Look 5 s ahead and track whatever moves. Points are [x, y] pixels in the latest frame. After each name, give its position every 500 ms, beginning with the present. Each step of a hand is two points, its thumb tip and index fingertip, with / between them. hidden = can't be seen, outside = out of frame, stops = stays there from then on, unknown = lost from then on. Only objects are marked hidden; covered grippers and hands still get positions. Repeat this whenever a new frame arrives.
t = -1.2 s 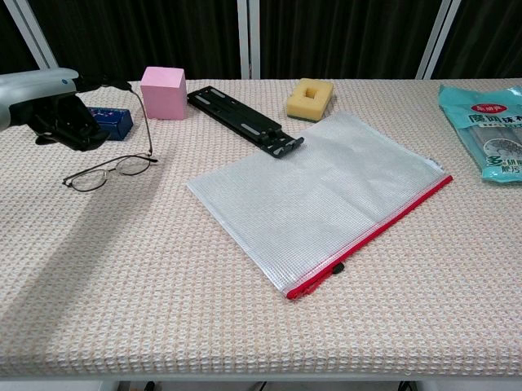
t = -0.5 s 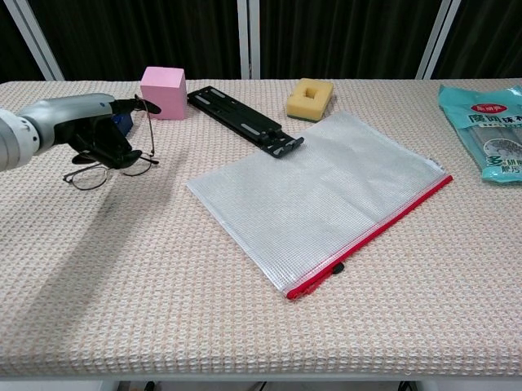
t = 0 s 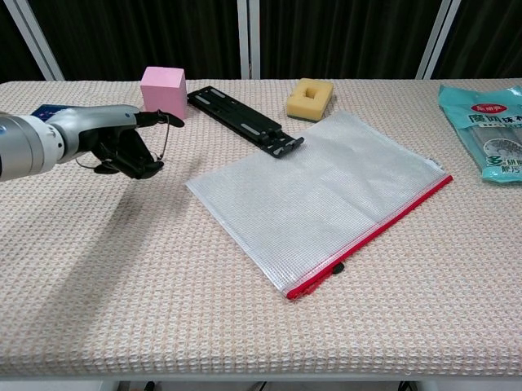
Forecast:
thin black-framed eyeglasses: [127, 155] [142, 149] [148, 147] [148, 147] [146, 147] [142, 149] stops
five-fingered robot hand: [160, 165]/[184, 125] [142, 143]/[164, 97] [119, 124]/[143, 67] [130, 146]/[160, 82] [155, 174]/[182, 122] [140, 172]/[159, 125] [147, 166]/[167, 126] [143, 152]/[168, 115] [89, 145]/[126, 108] [74, 152]/[112, 116] [81, 160]/[117, 124]

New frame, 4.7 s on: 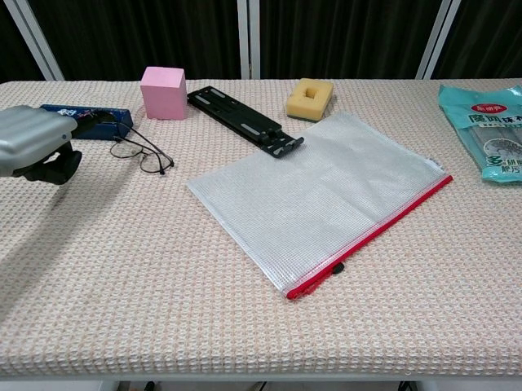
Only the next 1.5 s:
five-fingered robot hand: [78, 155]/[115, 118] [83, 163]/[118, 128] [87, 169]/[120, 136] [88, 171]/[120, 139]

